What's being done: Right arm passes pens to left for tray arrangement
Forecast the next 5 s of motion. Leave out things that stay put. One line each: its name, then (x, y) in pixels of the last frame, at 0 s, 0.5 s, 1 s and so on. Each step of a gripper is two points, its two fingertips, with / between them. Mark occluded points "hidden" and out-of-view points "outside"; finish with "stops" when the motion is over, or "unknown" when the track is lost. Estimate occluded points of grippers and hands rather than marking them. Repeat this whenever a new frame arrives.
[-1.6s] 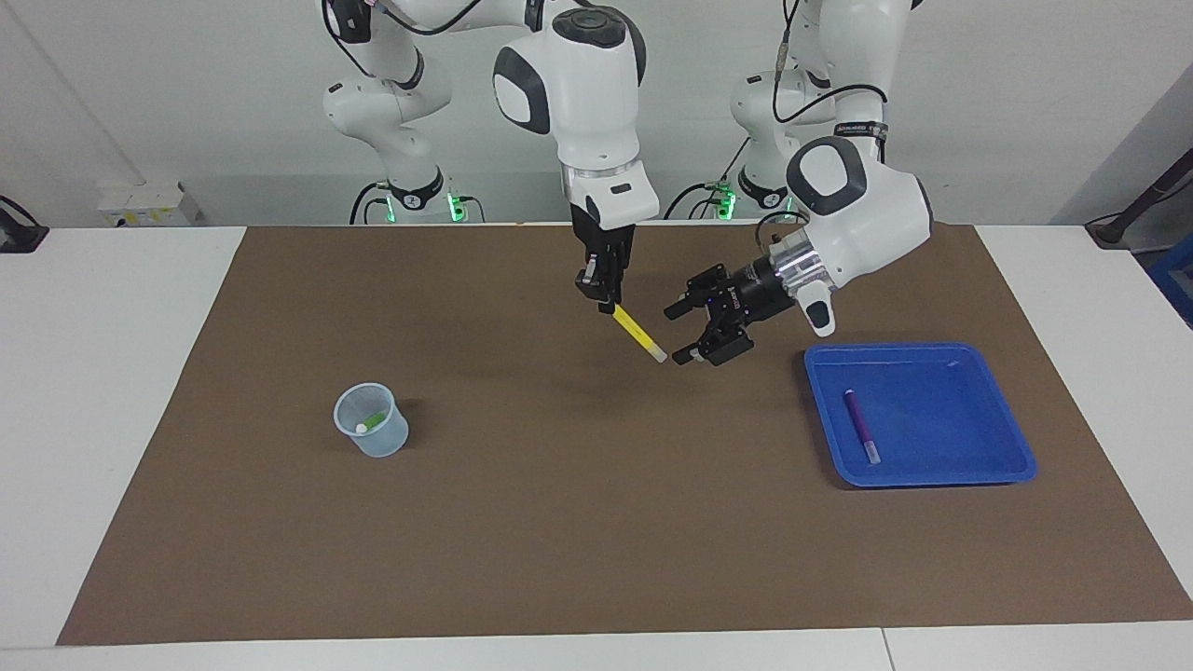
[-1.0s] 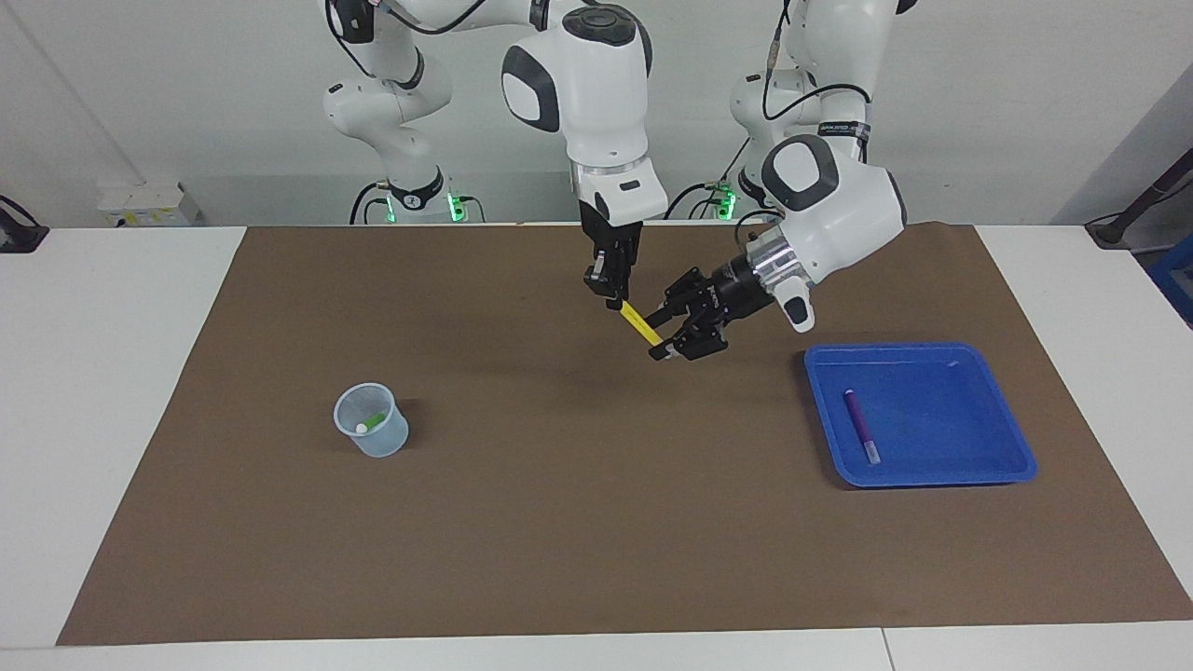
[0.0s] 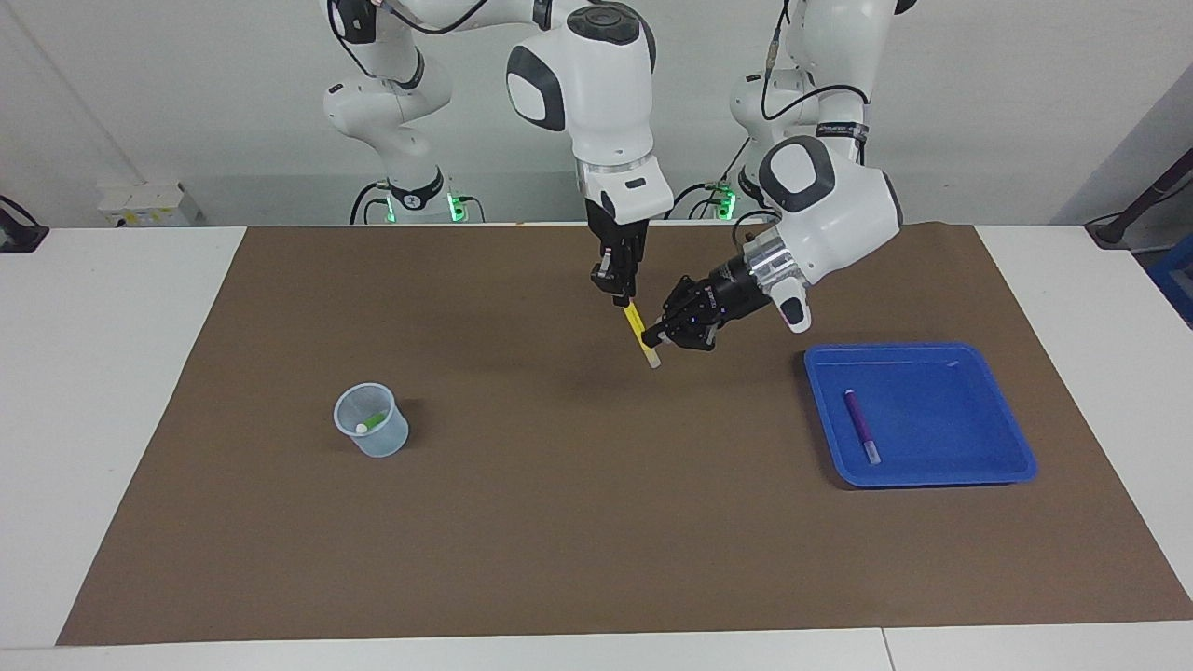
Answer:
yellow pen: (639, 332) (637, 331) (636, 330) (638, 328) (645, 330) (716, 337) (806, 352) (896, 380) (927, 405) (916, 414) (913, 417)
robot's left gripper: (647, 344)/(646, 342) (653, 358)/(646, 325) (637, 350)/(634, 322) (629, 339)/(628, 331) (632, 339)/(632, 331) (703, 342)/(707, 336) (788, 356)/(796, 353) (896, 383)/(905, 382) (921, 404)/(931, 403) (906, 413)/(915, 413) (907, 418)/(916, 417)
robot's right gripper: (622, 305)/(627, 297) (623, 305)/(628, 297) (623, 305)/(628, 297) (625, 306)/(630, 298) (622, 310)/(631, 295) (589, 318)/(619, 278) (503, 338)/(544, 297) (393, 345)/(449, 305) (322, 354)/(386, 317) (311, 392)/(373, 360) (306, 399)/(368, 373)

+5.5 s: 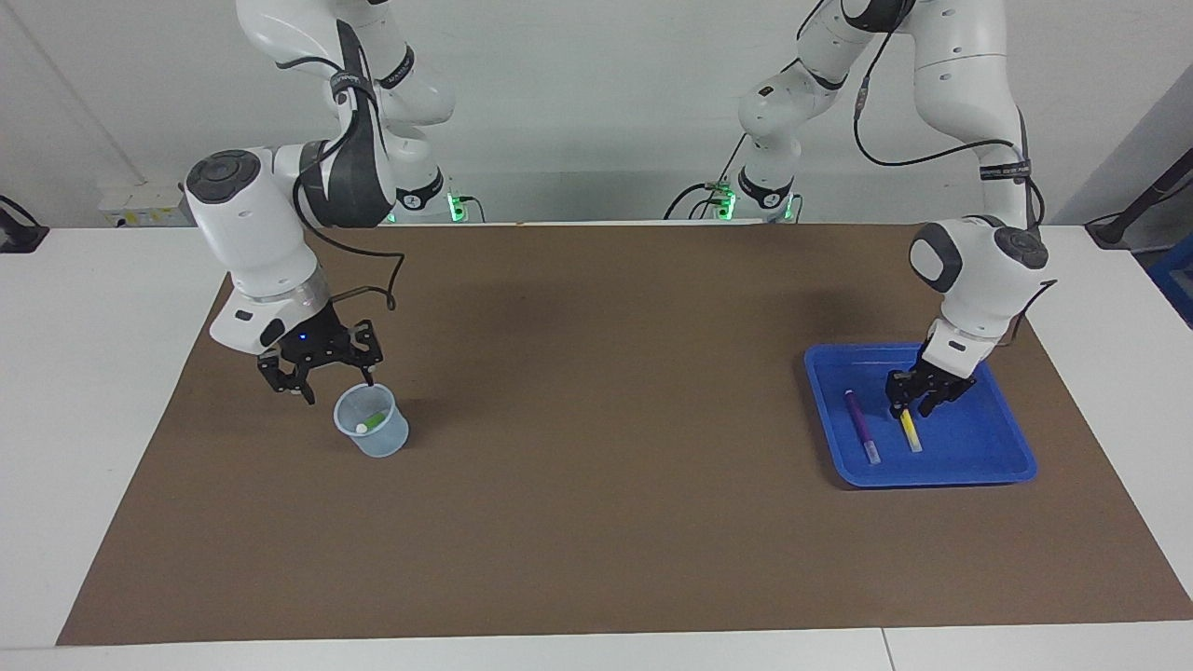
green pen: (373, 423) (373, 423) (373, 423) (373, 423) (373, 423) (373, 423) (372, 423) (370, 423) (360, 423) (341, 425) (324, 424)
robot's left gripper: (897, 417)/(924, 415) (891, 414)/(935, 411) (893, 415)/(941, 412) (900, 417)/(948, 413) (897, 410)/(942, 402) (875, 401)/(914, 386) (858, 394)/(892, 375) (843, 389)/(874, 368) (823, 380)/(844, 354) (785, 372)/(798, 339) (765, 368)/(773, 332)
robot's right gripper: (314, 399)/(369, 383) (328, 411)/(375, 401) (346, 430)/(386, 426) (351, 438)/(389, 435) (341, 438)/(381, 434) (345, 437)/(380, 433) (353, 436)/(373, 434) (356, 436)/(368, 435) (344, 437)/(356, 435) (328, 440)/(341, 438) (310, 440)/(324, 437)

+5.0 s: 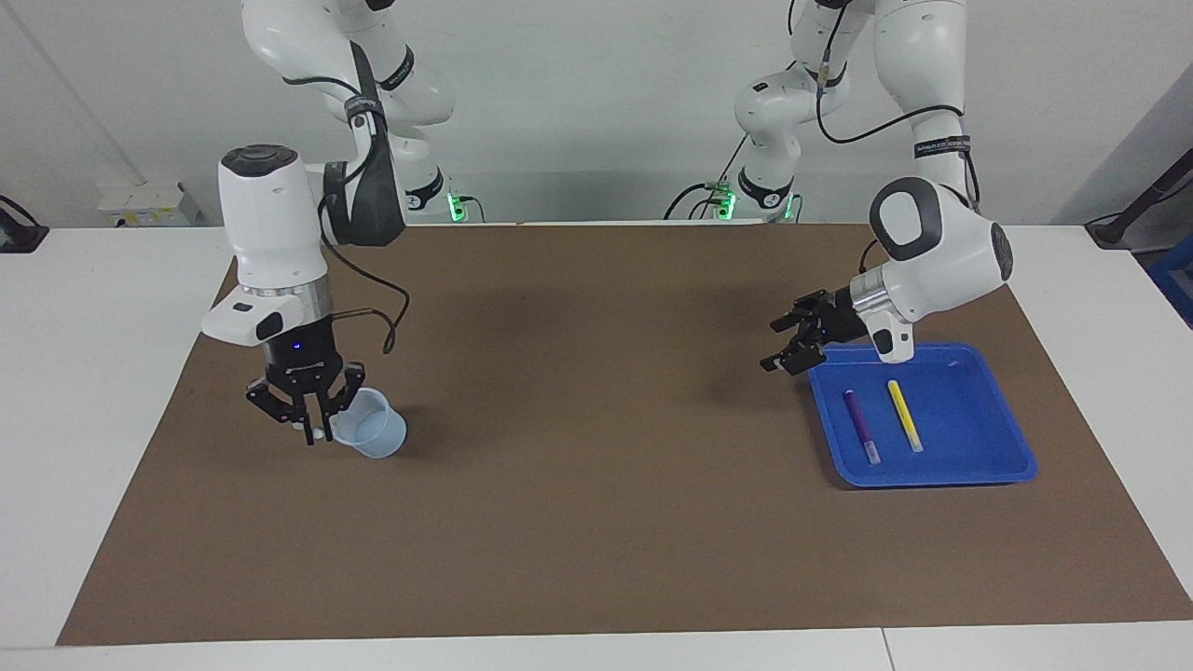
green pen: (324, 425) (323, 410) (365, 383) (475, 369) (565, 366) (621, 385) (663, 401) (692, 402) (703, 404) (714, 396) (722, 391)
robot's left gripper: (766, 368)/(774, 332) (764, 367)/(772, 331) (764, 367)/(772, 331) (763, 366)/(771, 330) (755, 366)/(759, 328) (739, 358)/(738, 317) (722, 362)/(717, 320) (714, 375)/(703, 332) (725, 394)/(707, 351) (760, 401)/(737, 357) (753, 413)/(723, 375)
robot's right gripper: (312, 441)/(326, 438) (310, 426)/(324, 423) (362, 396)/(375, 393) (476, 372)/(488, 372) (551, 375)/(562, 376) (603, 402)/(614, 403) (641, 407)/(651, 410) (656, 409)/(665, 412) (665, 412)/(674, 415) (677, 404)/(687, 407) (683, 400)/(693, 402)

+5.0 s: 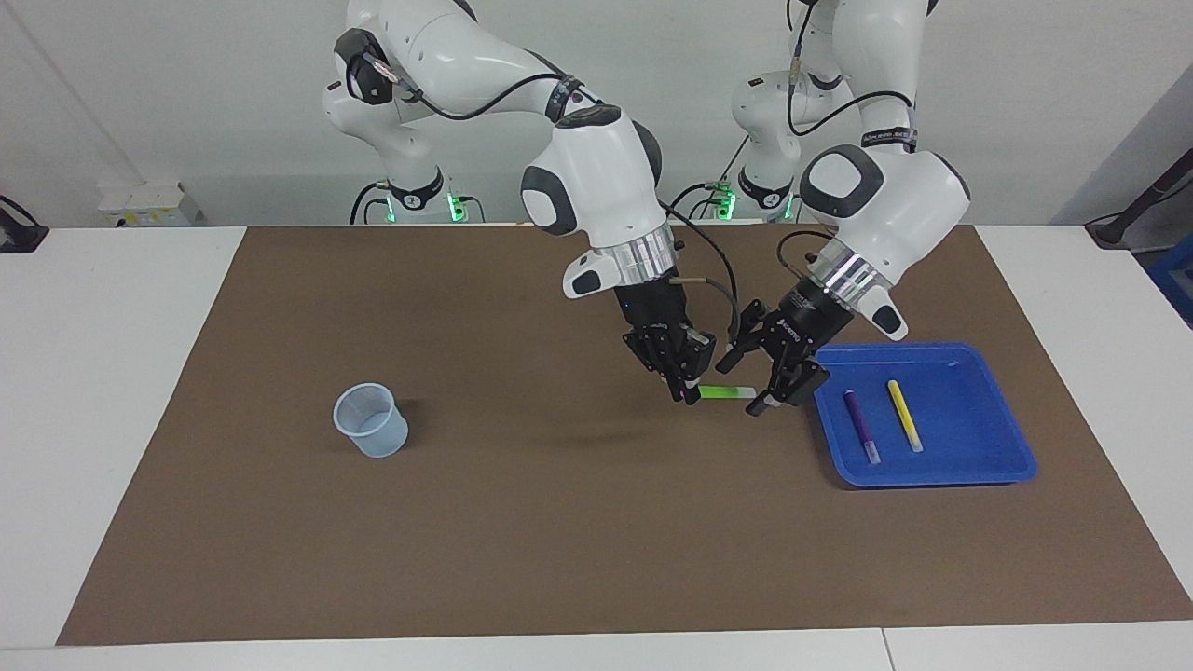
green pen: (721, 391) (727, 388) (732, 391) (736, 391) (762, 387) (816, 384) (891, 387) (939, 400) (967, 417) stops
robot's left gripper: (754, 412)/(724, 374) (732, 412)/(714, 387) (728, 407)/(722, 398) (732, 407)/(726, 399) (762, 404)/(759, 397) (808, 397)/(811, 394) (880, 394)/(888, 393) (934, 406)/(944, 405) (957, 424)/(966, 423) stops
robot's right gripper: (683, 400)/(693, 403) (689, 396)/(699, 398) (693, 393)/(703, 395) (692, 391)/(706, 394) (661, 377)/(712, 392) (602, 369)/(658, 385) (523, 354)/(587, 367) (390, 343)/(458, 352) (269, 295)/(344, 298) (240, 291)/(310, 289) (236, 276)/(305, 276)

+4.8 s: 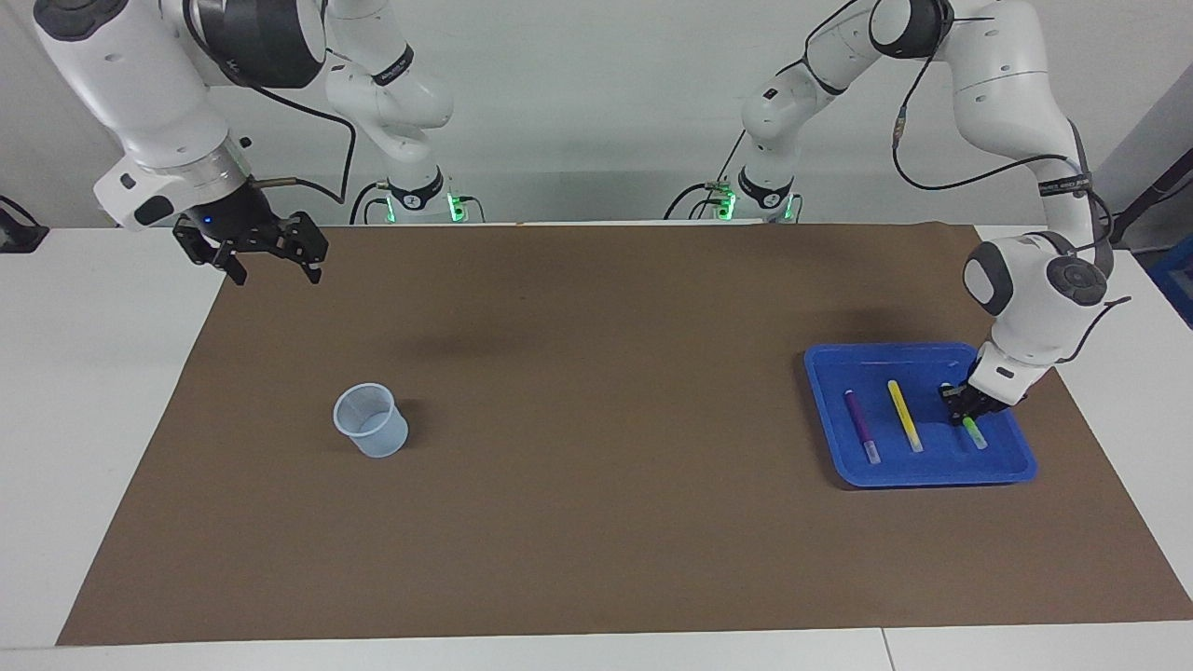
robot's left gripper: (957, 423)/(968, 422) (949, 424)/(980, 422) (944, 427)/(996, 424) (953, 423)/(1012, 420) (956, 414)/(1016, 410) (964, 405)/(1027, 400) (964, 404)/(1027, 400) (961, 410)/(1027, 407) (995, 392)/(1065, 384) (967, 300)/(1030, 290) (954, 303)/(1017, 295)

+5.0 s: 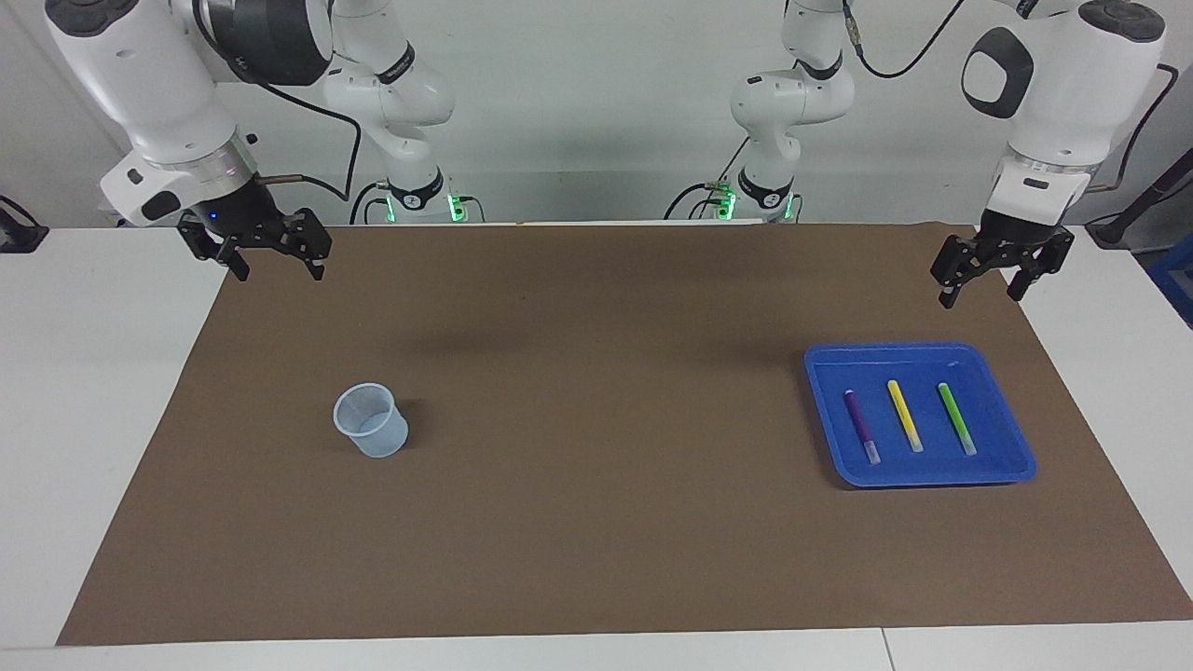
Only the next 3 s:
robot's left gripper: (949, 303)/(1013, 296) (922, 293)/(988, 288) (931, 264)/(997, 259) stops

